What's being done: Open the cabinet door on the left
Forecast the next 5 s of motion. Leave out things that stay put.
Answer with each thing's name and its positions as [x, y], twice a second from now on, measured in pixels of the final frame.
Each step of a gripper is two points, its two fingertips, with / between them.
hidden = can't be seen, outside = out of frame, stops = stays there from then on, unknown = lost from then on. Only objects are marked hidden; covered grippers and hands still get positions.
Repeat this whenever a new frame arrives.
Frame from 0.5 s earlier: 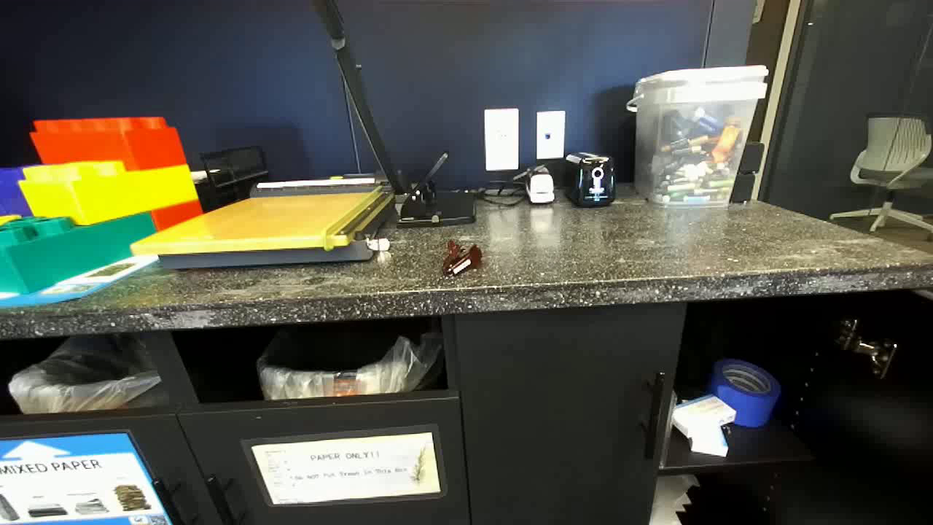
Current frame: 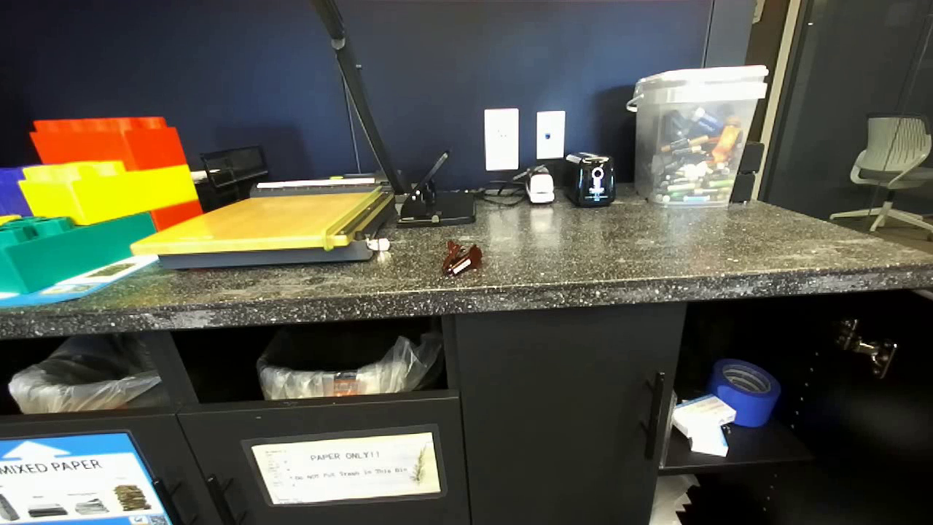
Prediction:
robot gripper: outside outside outside [807, 375]/[835, 388] [676, 431]/[706, 452] [637, 450]/[678, 464] [620, 428]/[671, 439] [624, 422]/[674, 432] [627, 415]/[677, 425] [677, 427]/[730, 437] [739, 436]/[798, 448]

